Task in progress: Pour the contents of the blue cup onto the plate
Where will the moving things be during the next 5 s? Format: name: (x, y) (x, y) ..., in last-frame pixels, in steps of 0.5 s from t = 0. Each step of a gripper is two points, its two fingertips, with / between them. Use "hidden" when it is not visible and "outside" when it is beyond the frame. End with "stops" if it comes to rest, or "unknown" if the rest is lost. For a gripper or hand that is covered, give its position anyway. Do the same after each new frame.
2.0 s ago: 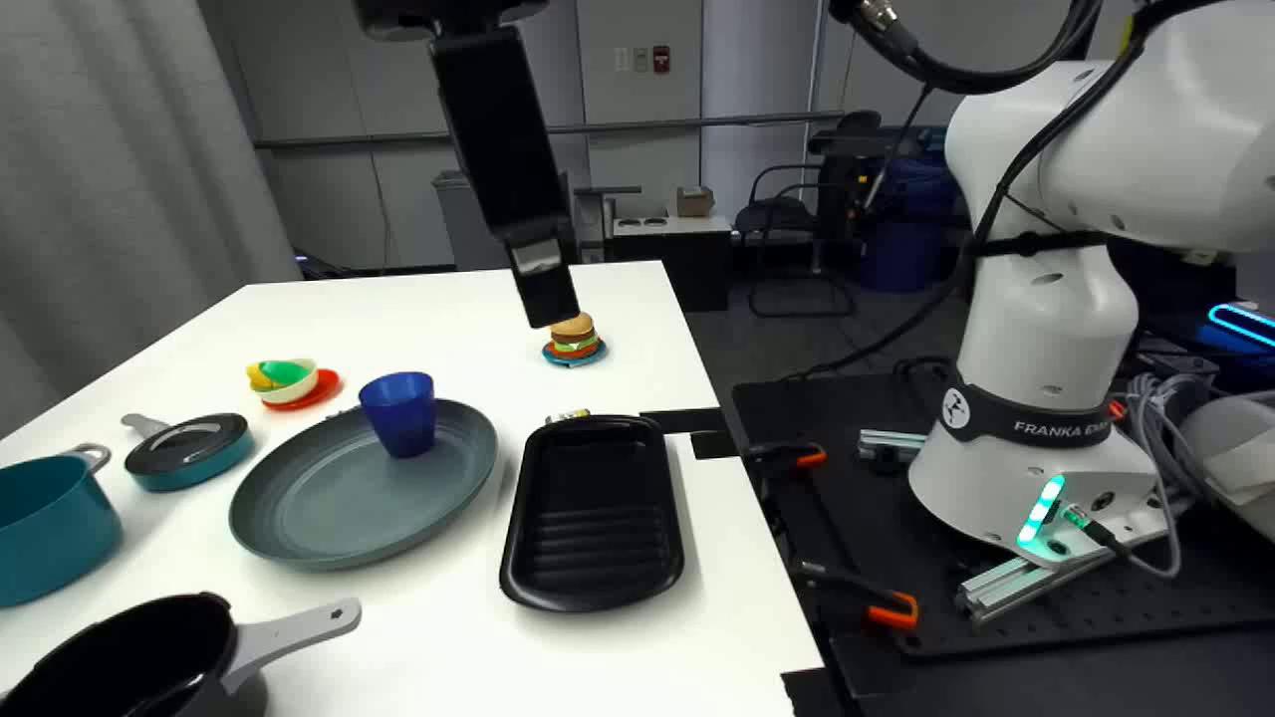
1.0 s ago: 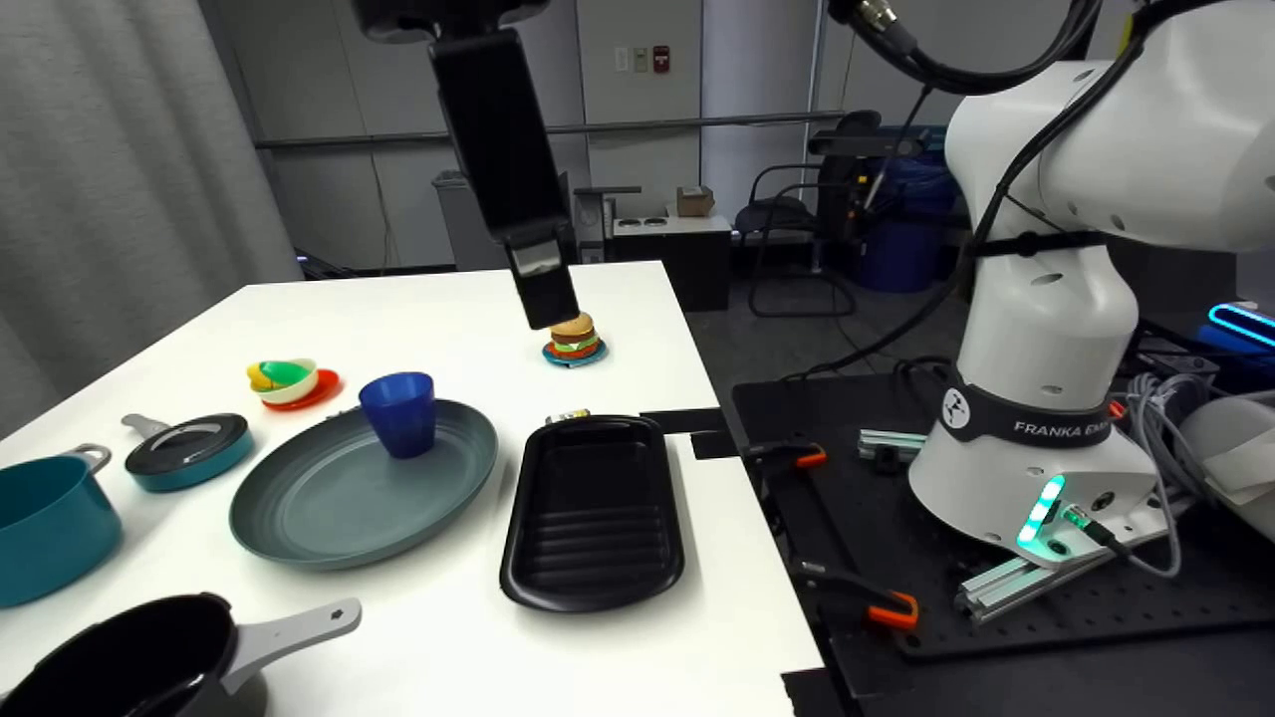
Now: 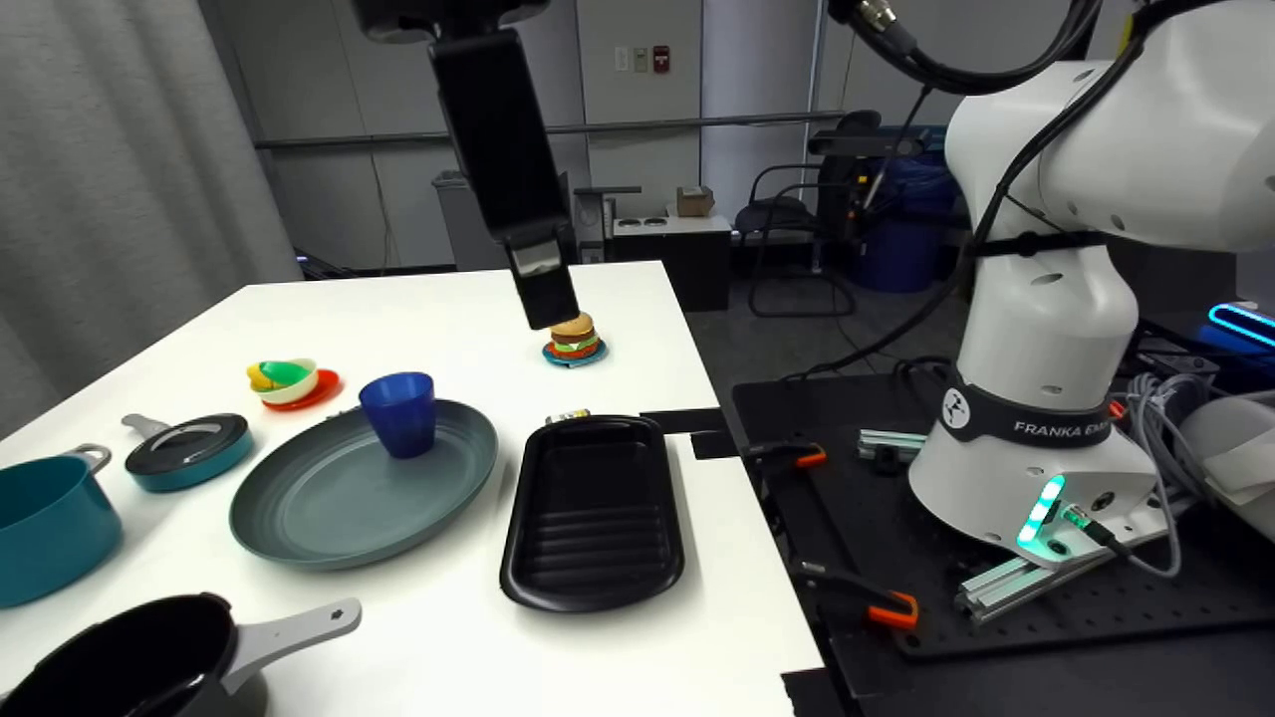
gripper: (532, 260)/(552, 316) (532, 260)/(552, 316) (532, 268)/(546, 324) (515, 280)/(508, 332) (494, 286)/(471, 335) (488, 283)/(452, 328) (471, 275)/(426, 313) (451, 275)/(397, 309) (434, 284)/(375, 317) (439, 291)/(377, 325) (441, 294)/(379, 328)

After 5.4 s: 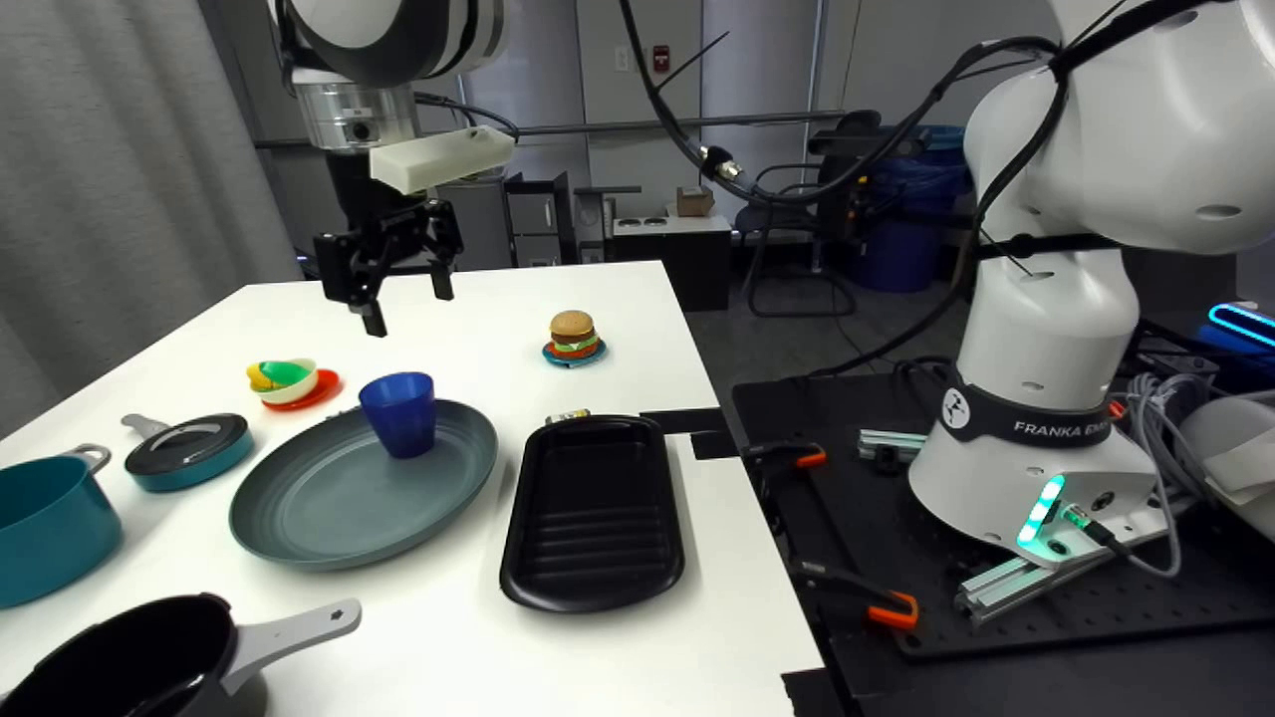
blue cup: (398, 414) (398, 414) (398, 414) (398, 414) (398, 414) (398, 414) (405, 407) (392, 406) (382, 402) (386, 354) (423, 328)
yellow toy fry: hidden hidden hidden hidden hidden hidden hidden hidden (379, 394) (377, 351) (409, 333)
yellow toy fry: hidden hidden hidden hidden hidden hidden hidden hidden (385, 392) (383, 349) (413, 331)
gripper: (443, 298)/(382, 332) (455, 303)/(395, 336) (463, 313)/(402, 344) (457, 326)/(398, 357) (461, 338)/(404, 371) (460, 351)/(408, 383) (448, 373)/(428, 386) (421, 373)/(417, 375) (406, 366)/(403, 368) (407, 318)/(404, 320) (439, 278)/(436, 281)

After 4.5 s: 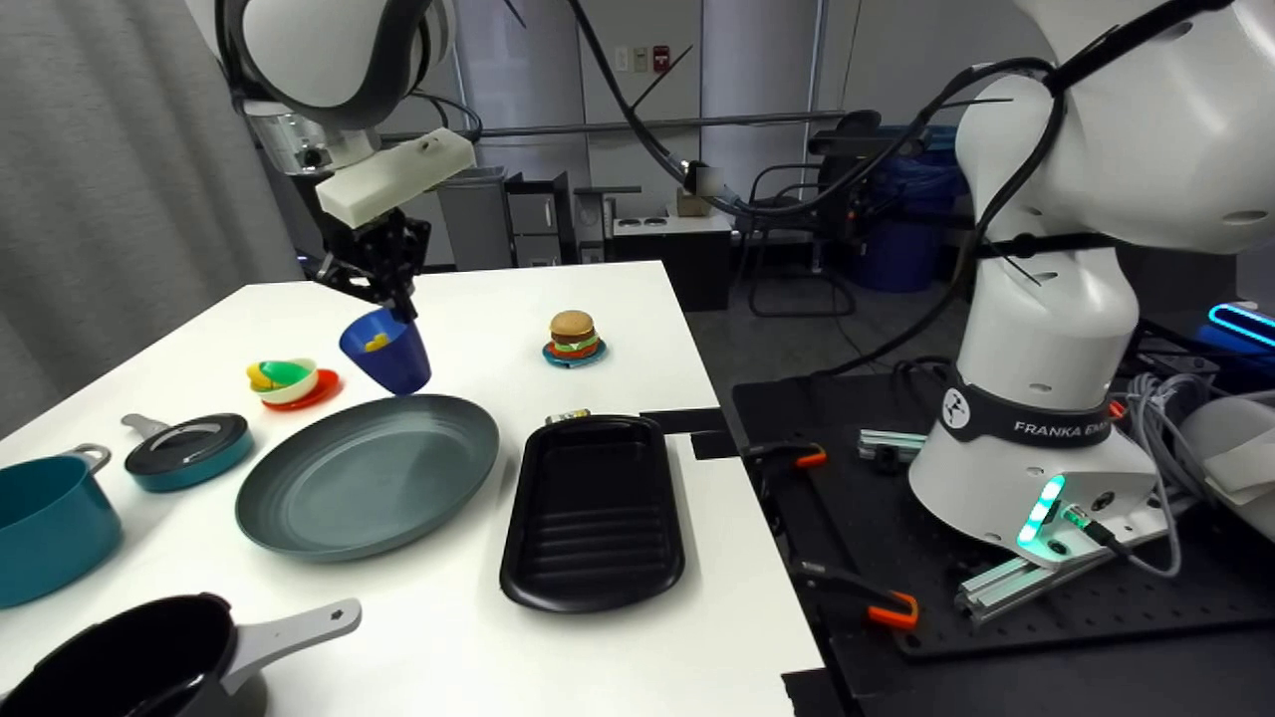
blue cup: (386, 351) (425, 327) (446, 319) (420, 312) (411, 300) (407, 296) (411, 277) (407, 250) (364, 286) (356, 280) (359, 267)
yellow toy fry: (377, 349) (411, 332) (432, 329) (407, 324) (401, 314) (397, 311) (403, 292) (398, 262) (350, 315) (330, 428) (319, 480)
yellow toy fry: (382, 347) (415, 330) (436, 329) (415, 324) (407, 314) (403, 311) (409, 291) (404, 263) (363, 320) (382, 436) (403, 496)
yellow toy fry: hidden hidden hidden (418, 313) (415, 304) (411, 300) (413, 281) (409, 258) (365, 299) (352, 297) (353, 286)
yellow toy fry: hidden hidden hidden (420, 305) (417, 296) (412, 292) (415, 272) (409, 254) (365, 293) (354, 291) (355, 280)
yellow toy fry: hidden hidden hidden hidden hidden hidden hidden (401, 256) (357, 297) (347, 295) (350, 284)
gripper: (409, 314)/(406, 316) (440, 278)/(438, 280) (450, 278)/(449, 281) (418, 272)/(417, 276) (401, 261)/(401, 264) (395, 256)/(395, 259) (396, 238)/(397, 242) (392, 194)/(393, 197) (317, 259)/(319, 263) (297, 263)/(300, 267) (315, 220)/(317, 224)

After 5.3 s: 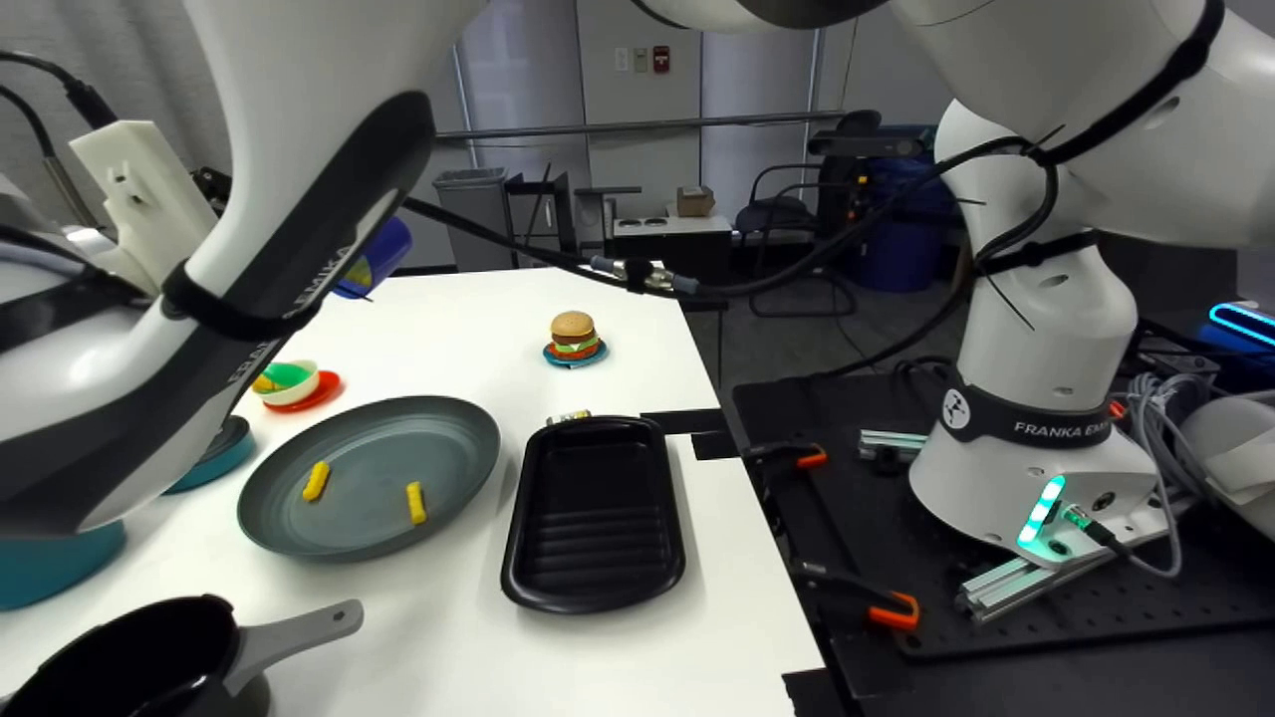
blue cup: (365, 257) (375, 239) hidden hidden hidden (393, 194) (373, 216) (314, 294) (322, 364) (384, 390) (419, 388)
yellow toy fry: (359, 275) (377, 336) (409, 474) (450, 486) stops
yellow toy fry: (361, 269) (369, 300) (355, 402) (337, 448) stops
yellow toy fry: (357, 273) hidden hidden (291, 518) stops
gripper: (318, 215)/(320, 219) (330, 187)/(333, 192) (314, 164)/(317, 168) (313, 160)/(316, 164) (342, 162)/(345, 166) (368, 143)/(368, 148) (382, 149)/(380, 153) (313, 243)/(310, 246) (344, 326)/(340, 329) (412, 345)/(408, 348) (444, 347)/(442, 349)

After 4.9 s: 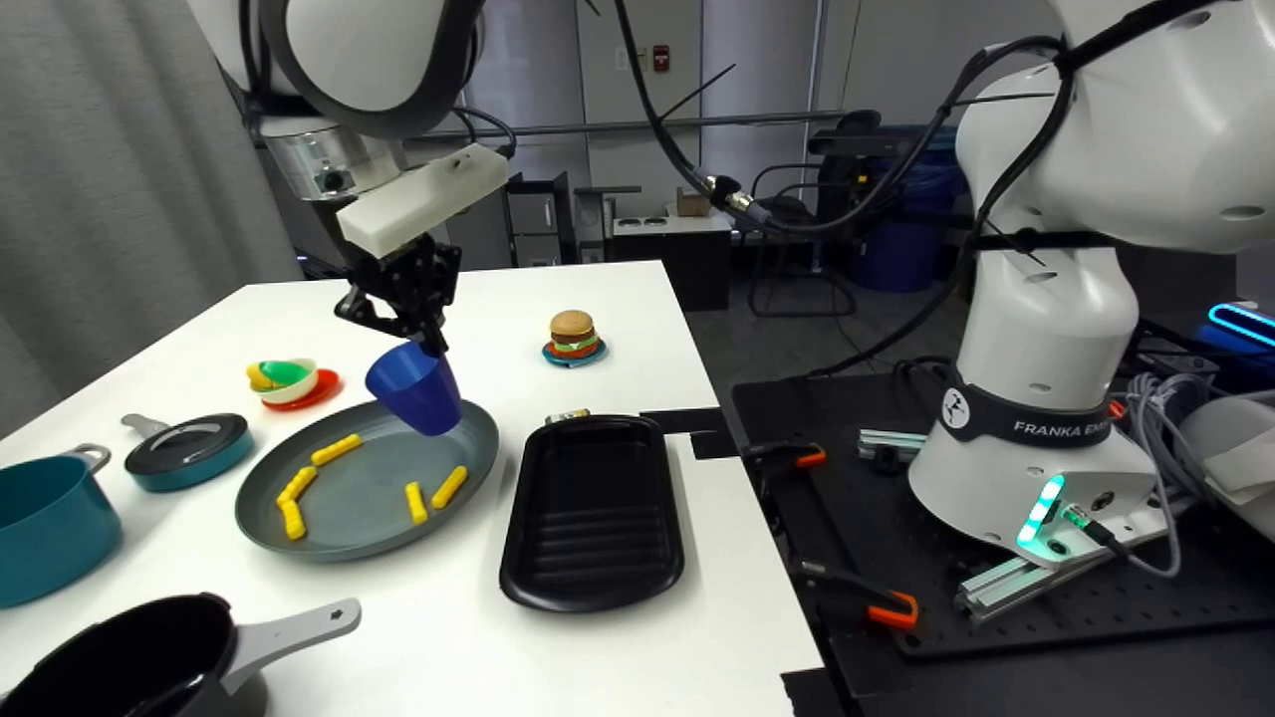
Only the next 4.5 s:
blue cup: (414, 388) (426, 393) (412, 412) (398, 425) stops
gripper: (438, 348)/(435, 351) (451, 355)/(448, 357) (434, 378)/(432, 380) (428, 388)/(422, 391) (438, 383)/(403, 405) (421, 354)/(351, 393) (412, 324)/(340, 369) (441, 325)/(382, 383) (476, 318)/(427, 380) (502, 308)/(457, 370)

